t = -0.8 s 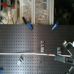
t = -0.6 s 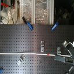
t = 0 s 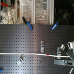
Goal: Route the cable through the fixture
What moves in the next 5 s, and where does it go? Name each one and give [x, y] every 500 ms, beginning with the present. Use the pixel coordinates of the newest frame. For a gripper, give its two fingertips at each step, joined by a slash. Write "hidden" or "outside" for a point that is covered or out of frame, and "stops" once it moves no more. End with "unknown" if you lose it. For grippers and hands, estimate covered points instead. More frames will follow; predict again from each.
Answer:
white cable with red mark: [35, 54] [33, 54] [31, 53] [30, 53] [29, 53] [29, 53] [29, 53] [29, 53] [29, 53] [28, 53] [28, 53]
robot's right gripper: [68, 56]/[68, 55] [63, 56]/[63, 55] [59, 55]/[59, 55] [56, 56]/[56, 55] [55, 56]/[55, 55] [54, 56]/[55, 55] [54, 55]/[54, 54] [54, 55]/[55, 54] [55, 54]/[55, 53] [53, 52]/[53, 51] [53, 51]/[53, 50]

